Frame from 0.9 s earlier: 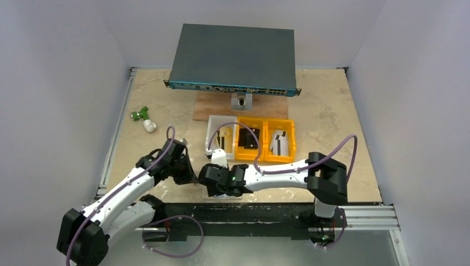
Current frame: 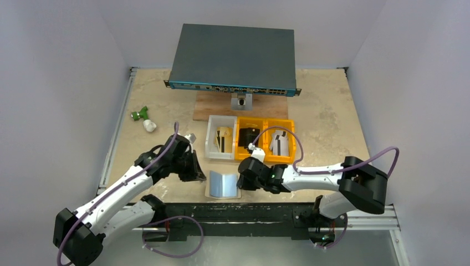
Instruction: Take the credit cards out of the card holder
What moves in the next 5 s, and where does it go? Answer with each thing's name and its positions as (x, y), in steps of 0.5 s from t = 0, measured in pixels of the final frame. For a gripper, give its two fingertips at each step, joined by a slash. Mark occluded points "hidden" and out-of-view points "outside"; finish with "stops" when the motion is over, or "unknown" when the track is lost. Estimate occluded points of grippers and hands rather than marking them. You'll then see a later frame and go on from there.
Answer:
beige card holder with blue sleeves: (222, 184) (224, 186) (224, 188) (224, 188) (224, 188) (220, 187) (216, 186) (213, 186) stops
robot's left gripper: (206, 178)/(206, 178) (221, 176)/(221, 176) (235, 177)/(235, 177) (236, 177)/(240, 176) (240, 179)/(245, 178) (239, 179)/(243, 178) (226, 176)/(235, 176) (216, 173)/(227, 172) (222, 176)/(229, 174) (216, 168)/(225, 168) (189, 154)/(208, 154)
robot's right gripper: (237, 184)/(239, 184) (233, 185)/(233, 185) (235, 182)/(235, 182) (239, 179)/(240, 179) (227, 186)/(227, 186) (221, 190)/(221, 190) (215, 190)/(215, 190) (207, 190)/(207, 190) (232, 193)/(232, 193) (233, 192)/(234, 192) (228, 166)/(244, 170)

